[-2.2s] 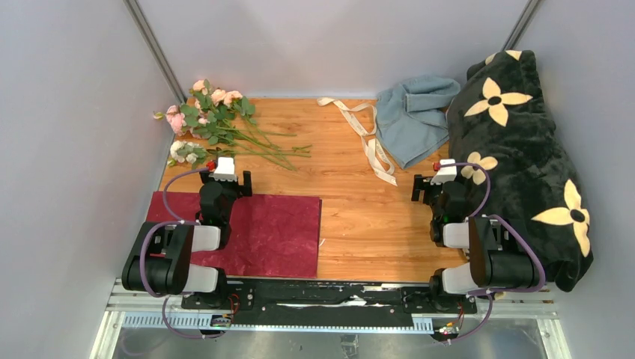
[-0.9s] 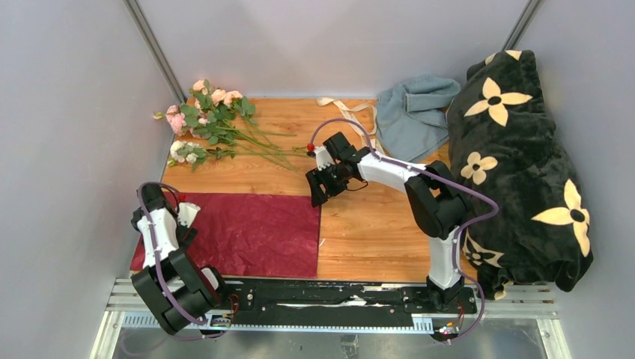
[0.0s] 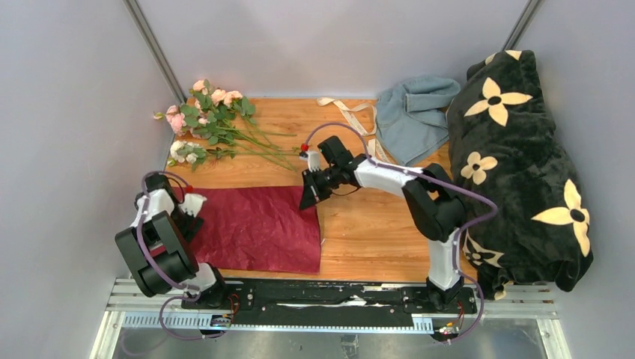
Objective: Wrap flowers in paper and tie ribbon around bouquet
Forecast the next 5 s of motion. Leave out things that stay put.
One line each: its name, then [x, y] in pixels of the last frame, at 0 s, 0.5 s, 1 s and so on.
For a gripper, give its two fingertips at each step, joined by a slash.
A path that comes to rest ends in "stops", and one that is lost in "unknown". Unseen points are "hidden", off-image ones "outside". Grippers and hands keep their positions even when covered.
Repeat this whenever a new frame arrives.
dark red wrapping paper: [236, 229] [287, 136] [326, 116] [336, 168] [332, 173] [332, 173] [332, 173] [332, 173] [332, 173] [337, 173] [349, 172]
robot's left gripper: [167, 244]/[185, 252] [174, 166]/[196, 175] [248, 139]/[267, 150] [271, 178]/[286, 181] [285, 192]/[291, 191] [291, 195]/[291, 195] [288, 198]/[288, 198] [278, 192]/[278, 193] [277, 193]/[278, 193] [268, 186]/[274, 188] [254, 129]/[271, 138]
robot's right gripper: [300, 208]/[300, 208] [384, 110]/[384, 110] [345, 190]/[345, 190] [311, 213]/[311, 213] [300, 220]/[301, 219] [298, 228]/[307, 216] [295, 252]/[299, 234] [291, 244]/[294, 227] [296, 232]/[299, 221] [321, 196]/[321, 196] [406, 165]/[406, 165]

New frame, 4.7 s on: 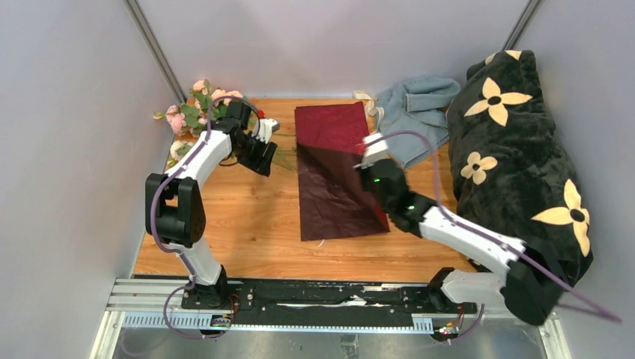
dark red wrapping paper: [339, 174] [355, 172] [361, 173] [363, 173] [358, 160] [351, 137] [354, 144] [359, 162] [355, 167] [353, 170] [347, 159]
peach rose stem: [252, 127] [252, 127] [248, 135] [238, 149] [230, 157] stops
pink rose stem: [216, 127] [216, 127] [214, 134] [206, 147] [201, 155] stops
pale peach rose stem: [231, 119] [231, 119] [231, 125] [227, 138] [223, 147] stops
leafy orange rose stem: [236, 135] [236, 135] [231, 142] [218, 157] [209, 167] stops
white rose stem: [222, 153] [222, 153] [220, 156] [206, 167] [196, 174] stops
pink rose stem: [230, 134] [230, 134] [227, 139] [217, 153] [210, 162] stops
robot's left gripper: [257, 168]/[270, 174] [257, 119]/[272, 128] [254, 128]/[263, 140] [241, 168]/[243, 175] [234, 177]/[238, 193] [225, 129]/[242, 148] [247, 137]/[264, 155] [259, 158]/[274, 175] [251, 136]/[274, 145] [264, 152]/[285, 160] [280, 159]/[280, 159]
robot's right gripper: [360, 165]/[360, 165] [406, 166]/[406, 166] [410, 153]/[410, 153] [419, 145]/[419, 145] [393, 127]/[393, 127] [341, 95]/[341, 95] [436, 130]/[436, 130] [435, 162]/[435, 162] [433, 160]/[433, 160] stops

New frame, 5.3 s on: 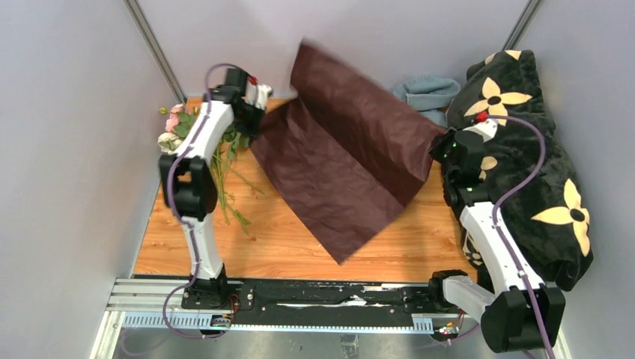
dark red wrapping paper: [343, 152] [337, 162] [340, 183] [342, 191] stops
peach rose stem: [228, 159] [228, 159] [228, 159] [228, 159] [233, 156] [237, 126] [246, 79] [293, 94] [330, 113] [345, 142] [346, 145]
robot's left gripper: [257, 137]/[257, 138] [242, 148]/[242, 148] [242, 161]/[258, 169] [208, 152]/[223, 161] [218, 169]/[227, 175] [217, 160]/[217, 160] [265, 124]/[265, 124] [285, 146]/[286, 146] [228, 142]/[253, 154] [202, 166]/[224, 160] [207, 160]/[220, 151]
robot's right gripper: [438, 137]/[438, 137] [442, 154]/[442, 154] [439, 171]/[449, 176] [410, 150]/[425, 151] [395, 159]/[409, 158] [386, 163]/[399, 160] [307, 137]/[318, 130] [281, 116]/[281, 116] [338, 125]/[338, 125] [344, 145]/[354, 144] [358, 153]/[369, 151]

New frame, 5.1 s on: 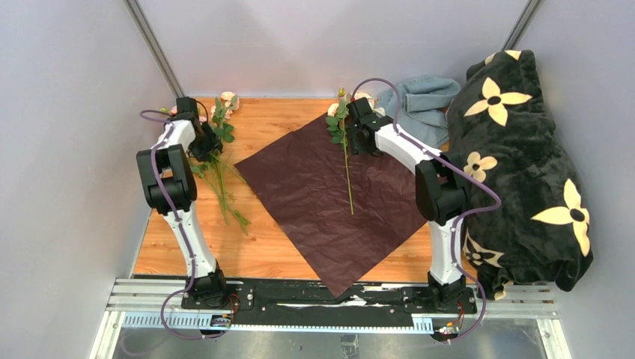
pink rose stem: [201, 155] [201, 152] [181, 113] [234, 90] [279, 109] [324, 129] [330, 148] [327, 154] stops
pale peach rose stem: [222, 149] [218, 148] [222, 150] [222, 150] [222, 150] [222, 150] [222, 150] [225, 150] [233, 116] [274, 104] [309, 117]
robot's left gripper: [208, 159]/[219, 151] [211, 154]/[211, 154] [195, 128]/[195, 128] [249, 110]/[249, 110] [247, 120]/[264, 118] [197, 151]/[221, 156] [209, 164]/[217, 166] [214, 164]/[214, 164] [209, 128]/[209, 128] [269, 131]/[269, 132] [272, 142]/[288, 158]
robot's right gripper: [358, 152]/[368, 151] [358, 157]/[368, 155] [341, 149]/[354, 145] [248, 157]/[257, 146] [255, 153]/[255, 153] [334, 156]/[334, 156] [348, 172]/[360, 170] [349, 161]/[361, 160] [341, 155]/[354, 151] [281, 121]/[294, 116] [297, 120]/[297, 120]

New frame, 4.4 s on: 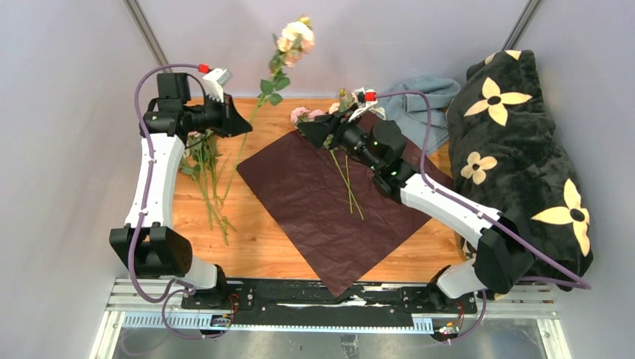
pale peach rose stem: [264, 100] [299, 113] [334, 126] [342, 149] [342, 156] stops
leafy orange rose stem: [208, 172] [208, 172] [208, 172] [208, 172] [208, 172] [210, 171] [206, 110] [236, 104] [242, 111] [261, 115] [352, 134]
robot's left gripper: [252, 127]/[252, 127] [283, 147]/[284, 148] [217, 137]/[244, 142] [199, 165]/[223, 164] [210, 170]/[218, 170] [211, 171]/[211, 171] [205, 116]/[205, 116] [235, 119]/[235, 119] [240, 125]/[241, 125] [230, 130]/[250, 129] [177, 179]/[205, 178]
robot's right gripper: [298, 124]/[313, 118] [282, 118]/[282, 118] [337, 126]/[337, 126] [336, 155]/[345, 154] [349, 159]/[360, 157] [350, 165]/[361, 162] [306, 155]/[318, 147] [222, 158]/[231, 145] [235, 156]/[244, 147] [248, 144]/[248, 144] [346, 150]/[350, 149]

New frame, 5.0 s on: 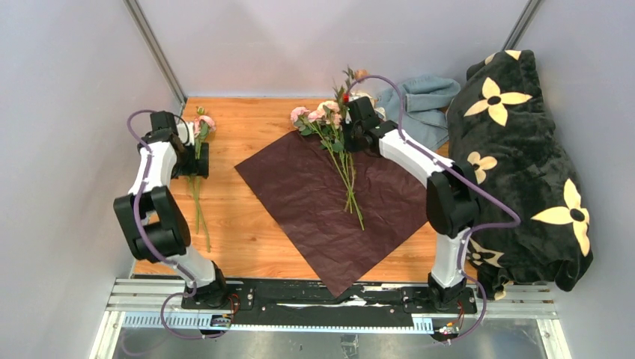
white rose stem: [189, 181] [191, 179] [193, 177] [193, 177] [186, 171] [173, 127] [190, 96] [199, 96] [300, 103] [354, 151] [366, 153]
pink rose stem: [199, 162] [200, 162] [201, 162] [201, 162] [198, 163] [196, 163] [196, 163] [196, 163] [196, 163] [197, 163] [212, 147]
robot's left gripper: [177, 177]/[206, 176] [172, 187]/[189, 185] [185, 187]/[196, 184] [179, 175]/[196, 168] [189, 179]/[190, 179] [164, 115]/[165, 115] [212, 127]/[213, 128] [216, 128]/[216, 128] [187, 127]/[214, 123] [183, 183]/[208, 182] [203, 183]/[203, 183]
robot's right gripper: [345, 148]/[348, 148] [357, 155]/[368, 152] [353, 171]/[364, 167] [362, 179]/[373, 175] [365, 180]/[376, 175] [355, 171]/[368, 164] [251, 182]/[260, 156] [215, 171]/[215, 170] [313, 146]/[313, 146] [355, 176]/[363, 174] [363, 160]/[377, 157]

